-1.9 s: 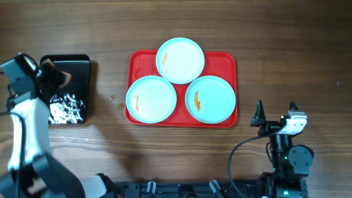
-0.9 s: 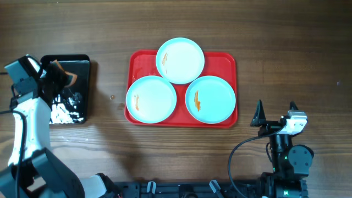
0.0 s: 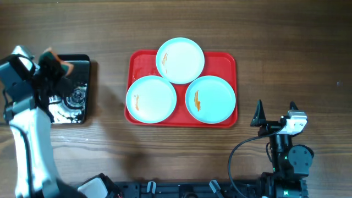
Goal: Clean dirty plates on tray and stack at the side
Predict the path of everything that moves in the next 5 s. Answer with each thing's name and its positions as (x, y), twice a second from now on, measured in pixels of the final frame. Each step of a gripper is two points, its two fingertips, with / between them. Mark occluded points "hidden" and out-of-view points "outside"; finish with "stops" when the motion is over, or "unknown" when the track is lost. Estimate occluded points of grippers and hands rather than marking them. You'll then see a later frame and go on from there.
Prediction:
orange and green sponge: (57, 62) (62, 77) (64, 77) (66, 77) (69, 76) (99, 83) (130, 89) (153, 94) (145, 91) (140, 92) (140, 92)
robot's left gripper: (57, 62)/(57, 62) (61, 75)/(61, 75) (49, 69)/(50, 69) (49, 67)/(49, 66) (67, 74)/(68, 73) (90, 63)/(90, 63) (152, 90)/(152, 90) (153, 93)/(153, 93) (143, 89)/(144, 89) (138, 91)/(139, 91) (138, 91)/(139, 91)
robot's right gripper: (260, 101)/(290, 102) (260, 101)/(290, 102) (260, 101)/(290, 102) (260, 101)/(290, 102) (260, 101)/(290, 102) (260, 101)/(290, 102) (255, 101)/(282, 101) (240, 110)/(237, 113) (233, 103)/(233, 100) (200, 77)/(215, 82) (175, 85)/(199, 86)

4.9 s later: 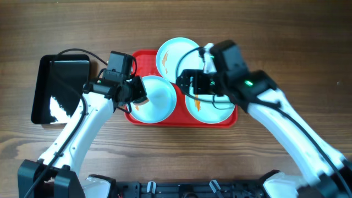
orange and green sponge: (140, 92) (140, 92) (140, 92) (140, 92) (140, 92) (144, 94) (151, 94) (155, 94) (151, 95) (141, 96) (139, 87)
light blue plate with thin sauce smear: (180, 61) (180, 61) (180, 61) (180, 61) (180, 61) (185, 58) (190, 56) stops
robot's left gripper: (138, 91)/(140, 91) (139, 91)/(139, 91) (139, 91)/(139, 91) (139, 91)/(139, 91) (139, 91)/(139, 91) (142, 91)/(142, 91) (151, 93)/(151, 93) (157, 90)/(157, 90) (155, 95)/(155, 95) (137, 95)/(137, 95) (132, 83)/(132, 83)
robot's right gripper: (177, 82)/(201, 82) (173, 84)/(184, 85) (170, 90)/(183, 90) (172, 92)/(182, 93) (174, 94)/(178, 95) (175, 95)/(175, 95) stops

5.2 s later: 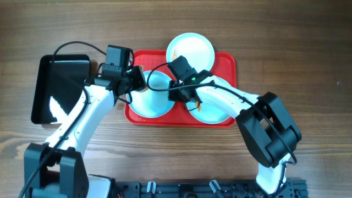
orange and green sponge: (140, 80) (152, 86) (157, 87) (149, 89) (142, 92) (137, 99) (150, 97) (150, 97) (142, 99) (134, 102) (130, 93)
robot's left gripper: (139, 78)/(139, 78) (154, 85)/(154, 85) (157, 86)/(157, 86) (143, 84)/(143, 84) (139, 91)/(139, 91) (137, 101)/(137, 101) (153, 95)/(153, 95) (152, 98)/(152, 98) (138, 105)/(138, 105) (126, 102)/(126, 102) (123, 92)/(123, 92)

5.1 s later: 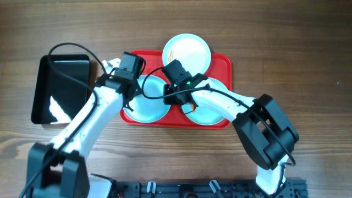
orange and green sponge: (130, 91) (124, 89) (147, 92) (153, 96) (152, 97) (147, 97) (138, 97) (129, 97) (117, 98) (108, 99) (115, 100)
light blue plate: (146, 99) (146, 100) (145, 100) (146, 100) (147, 100) (147, 100) (147, 100) (148, 100) (149, 97) (153, 92) (164, 80)
robot's left gripper: (123, 90)/(123, 90) (121, 86)/(121, 86) (148, 91)/(148, 91) (152, 97)/(152, 96) (151, 97)/(151, 97) (143, 98)/(143, 98) (130, 101)/(130, 101) (128, 99)/(128, 99) (118, 92)/(119, 92) (106, 100)/(106, 100) (116, 101)/(116, 101)
robot's right gripper: (170, 98)/(170, 98) (169, 98)/(169, 98) (167, 99)/(167, 99) (170, 98)/(170, 98) (171, 98)/(171, 98) (171, 98)/(171, 98) (171, 98)/(171, 98) (172, 98)/(172, 98) (172, 98)/(172, 98) (176, 84)/(176, 84) (190, 72)/(190, 72)

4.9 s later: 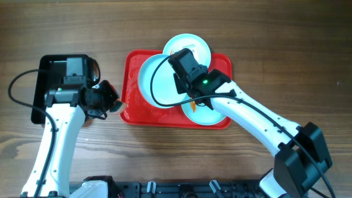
orange and green sponge: (114, 100) (119, 102) (119, 103) (119, 102) (118, 102) (118, 102) (120, 102) (122, 102) (123, 102) (125, 102) (129, 100)
light blue plate: (164, 81) (167, 76) (163, 67) (166, 65) (158, 70) (151, 79) (153, 82) (185, 79) (234, 75) (283, 71) (291, 78)
robot's left gripper: (114, 101)/(114, 101) (117, 100)/(117, 100) (118, 102)/(118, 102) (119, 101)/(119, 100) (120, 101)/(120, 100) (120, 101)/(120, 100) (120, 101)/(120, 100) (120, 101)/(120, 100) (120, 101)/(120, 100) (121, 101)/(121, 101) (128, 98)/(128, 98)
robot's right gripper: (188, 74)/(188, 74) (186, 68)/(186, 68) (182, 61)/(182, 61) (181, 58)/(181, 58) (175, 62)/(175, 62) (170, 71)/(170, 71) (170, 79)/(170, 79) (192, 62)/(193, 62) (270, 60)/(270, 60) (306, 85)/(306, 85) (311, 95)/(311, 95)

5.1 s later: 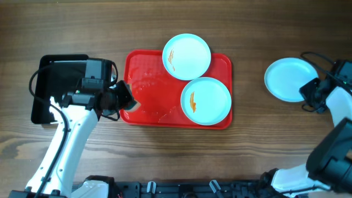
orange and green sponge: (130, 100) (131, 100) (131, 100) (131, 100) (131, 100) (133, 100) (137, 102) (141, 104) stops
light blue plate with thick sauce smear: (206, 101) (206, 101) (206, 101) (206, 101) (202, 98) (191, 94) (176, 97) (161, 99) (158, 100) stops
light blue plate with thin sauce smear: (186, 57) (186, 57) (186, 57) (186, 57) (185, 53) (182, 49) (182, 52) (182, 54) stops
robot's left gripper: (129, 98)/(129, 98) (130, 98)/(130, 98) (130, 98)/(130, 98) (130, 98)/(130, 98) (130, 98)/(130, 98) (130, 98)/(130, 98) (130, 98)/(130, 98) (139, 101)/(139, 101) (141, 103)/(141, 103) (141, 102)/(141, 102) (141, 99)/(141, 99)
robot's right gripper: (308, 98)/(308, 98) (302, 88)/(311, 100) (260, 69)/(268, 76) (222, 84)/(233, 85) (222, 92)/(225, 92) (217, 95)/(217, 96) (190, 99)/(191, 99) (180, 96)/(185, 95) (178, 99)/(187, 100) (177, 110)/(179, 111) (182, 104)/(182, 104)

